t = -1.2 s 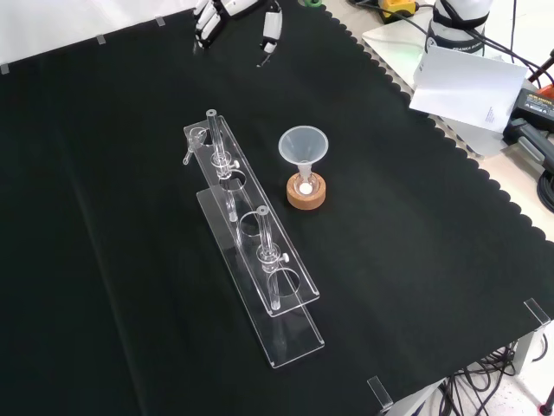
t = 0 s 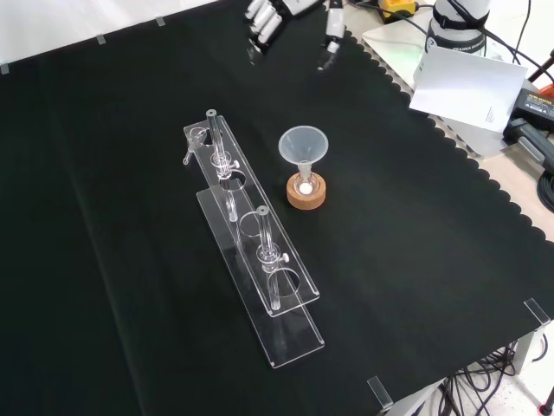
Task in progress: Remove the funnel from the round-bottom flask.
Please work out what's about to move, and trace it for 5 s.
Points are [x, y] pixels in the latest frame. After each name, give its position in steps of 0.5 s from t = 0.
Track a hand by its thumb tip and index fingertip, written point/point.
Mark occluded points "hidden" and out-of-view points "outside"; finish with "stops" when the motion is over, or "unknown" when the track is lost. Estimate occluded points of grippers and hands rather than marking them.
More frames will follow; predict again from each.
translucent plastic funnel: [304, 150] [304, 150] [304, 150] [304, 150] [304, 150] [304, 150] [304, 150] [304, 150] [306, 149] [309, 145] [307, 137]
white five-fingered robot hand: [320, 69]/[256, 62] [340, 87]/[272, 86] [360, 105]/[289, 110] [363, 118]/[291, 127] [354, 128]/[283, 139] [345, 138]/[276, 152] [342, 147]/[275, 162] [340, 149]/[273, 166] [338, 149]/[275, 165] [338, 147]/[278, 158] [338, 139]/[277, 145]

